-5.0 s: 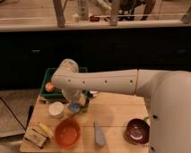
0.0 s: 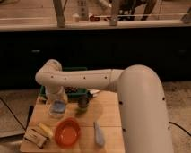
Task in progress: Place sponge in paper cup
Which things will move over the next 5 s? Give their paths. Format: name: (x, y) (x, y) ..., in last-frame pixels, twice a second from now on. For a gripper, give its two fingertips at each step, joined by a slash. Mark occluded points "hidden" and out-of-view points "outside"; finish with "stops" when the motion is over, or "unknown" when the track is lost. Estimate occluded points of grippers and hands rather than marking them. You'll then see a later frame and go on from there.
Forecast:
robot's right gripper: (58, 106)/(57, 106) (58, 106)/(56, 106) (57, 106)/(56, 106) (58, 105)/(55, 105) (59, 105)/(55, 105) (59, 104)/(55, 105) (61, 104)/(52, 105) (66, 104)/(44, 106) (66, 105)/(43, 107) stops

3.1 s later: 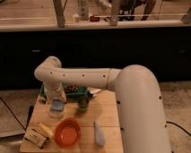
robot's right gripper: (62, 104)/(49, 105) (66, 104)/(43, 106) stops

